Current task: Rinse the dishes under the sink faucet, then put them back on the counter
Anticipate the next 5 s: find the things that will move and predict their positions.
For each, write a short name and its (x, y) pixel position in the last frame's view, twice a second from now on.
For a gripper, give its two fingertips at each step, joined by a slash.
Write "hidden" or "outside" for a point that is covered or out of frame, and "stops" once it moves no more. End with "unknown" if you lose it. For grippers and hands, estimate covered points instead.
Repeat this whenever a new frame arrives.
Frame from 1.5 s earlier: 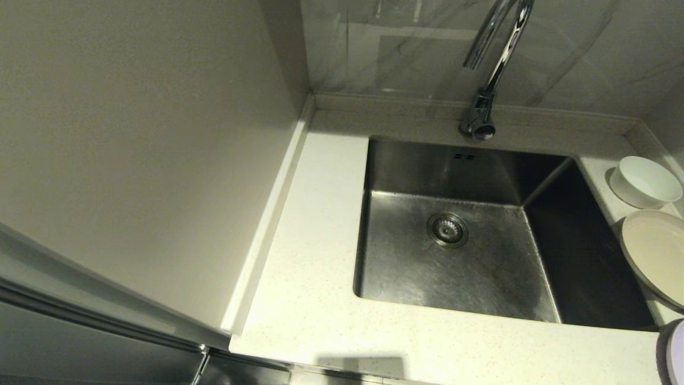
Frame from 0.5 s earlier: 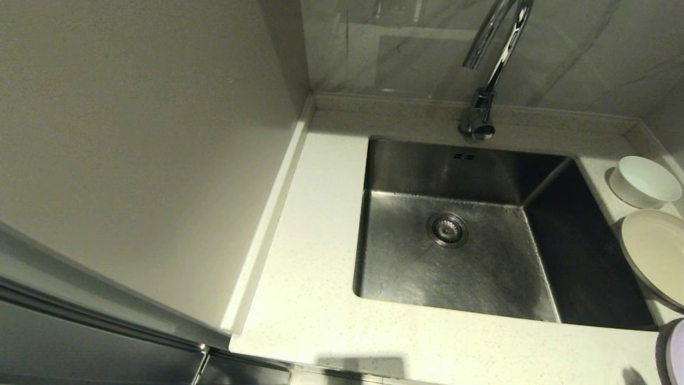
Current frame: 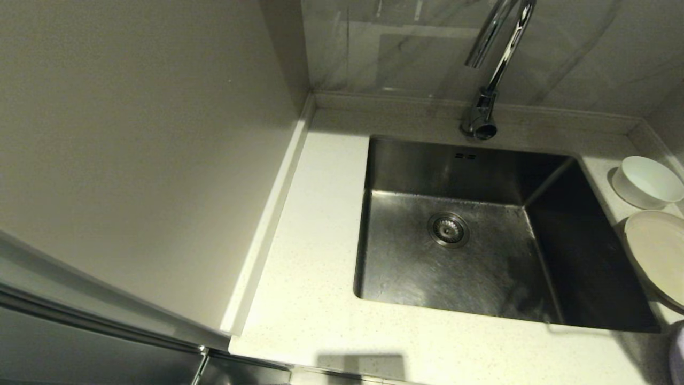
robot's right gripper: outside outside (666, 170)/(668, 170) outside outside (674, 170)/(676, 169) (632, 157)/(633, 157) (649, 165)/(650, 165) (650, 163)/(652, 163) (653, 164)/(654, 164) (629, 171)/(666, 171)

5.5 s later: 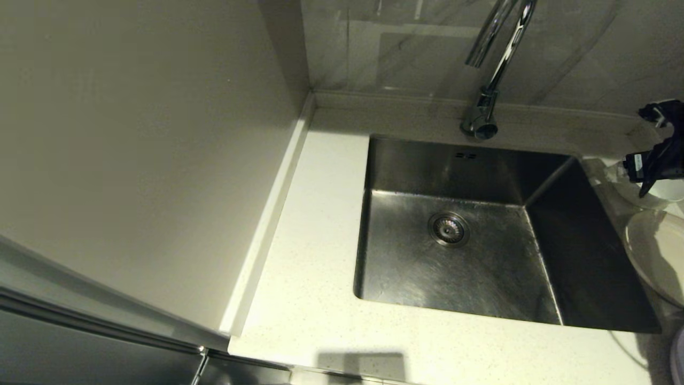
small white bowl: (649, 183) (653, 178) (652, 169) (615, 183) (579, 196) (538, 210) (502, 221) (495, 230) stops
robot's right gripper: (607, 173)/(653, 167) (603, 182)/(643, 176) (615, 171)/(617, 170) (606, 153)/(607, 152) (537, 184)/(538, 183) (508, 218)/(509, 217) (478, 222)/(479, 221) (469, 228)/(476, 226) (464, 218)/(489, 211) (498, 191)/(525, 184) (593, 190)/(594, 190)

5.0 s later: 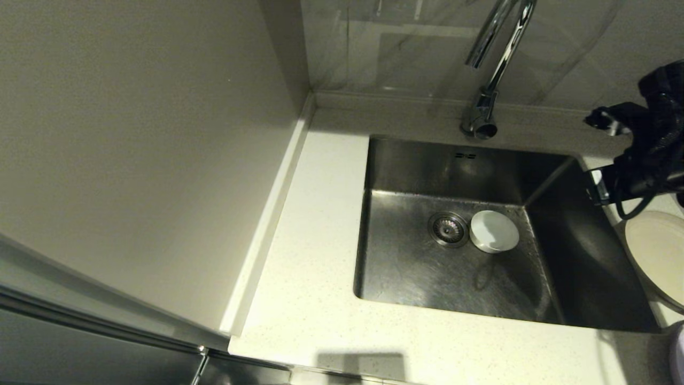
beige plate: (664, 258) (664, 258) (664, 258) (664, 258) (664, 258) (657, 242) (618, 209) (544, 202) (488, 215) (447, 220) (417, 225)
robot's right gripper: (593, 190)/(594, 190) (648, 220)/(662, 220) (623, 240)/(672, 243) (595, 242)/(650, 245) (599, 238)/(633, 240) (613, 226)/(614, 226) (566, 199)/(567, 199) (501, 200)/(502, 200) (453, 225)/(454, 225) (407, 232)/(408, 231) (386, 238)/(386, 238)

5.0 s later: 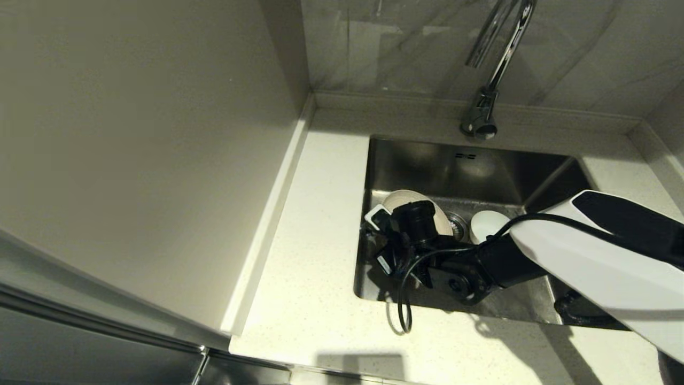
beige plate: (417, 225) (414, 232) (408, 243) stops
robot's right gripper: (386, 238)/(386, 238) (384, 242)/(390, 237) (388, 231)/(411, 213) (445, 204)/(475, 185) (587, 227)/(588, 226) outside outside (678, 332)/outside (653, 321)/outside (647, 316)/outside (673, 326)/(676, 327)

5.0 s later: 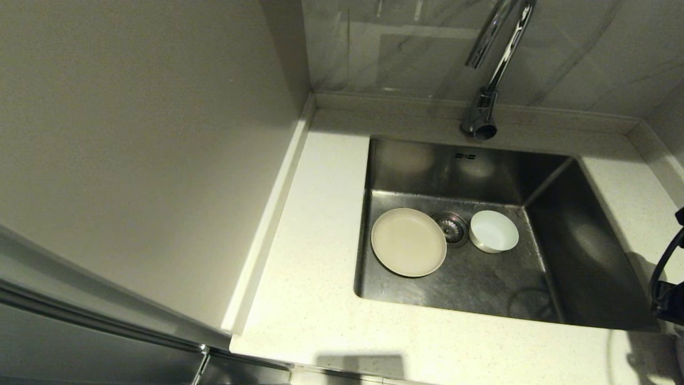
purple plate: (682, 353) (680, 340) (614, 297) (544, 251) (509, 242) (493, 233) (487, 245) (491, 276) (492, 286) stops
robot's right gripper: (673, 326)/(676, 327) (662, 316)/(664, 317) (578, 268)/(580, 268) (496, 242)/(498, 241) (461, 236)/(463, 236) (448, 221)/(449, 220) (440, 231)/(455, 228) (450, 223)/(484, 214) (576, 227)/(644, 208) (584, 193)/(617, 192) (554, 148)/(556, 149)

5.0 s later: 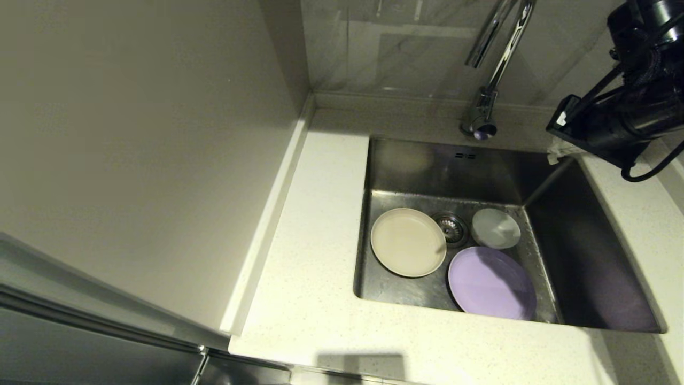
robot's right gripper: (554, 148)/(556, 149) (602, 207)/(604, 207) (568, 150)/(569, 151) (539, 76)/(540, 77) (519, 71)/(520, 72) (502, 75)/(503, 76) (495, 83)/(496, 84) (497, 86)/(498, 87) (505, 96)/(506, 97) (507, 72)/(508, 73) (493, 78)/(494, 78)

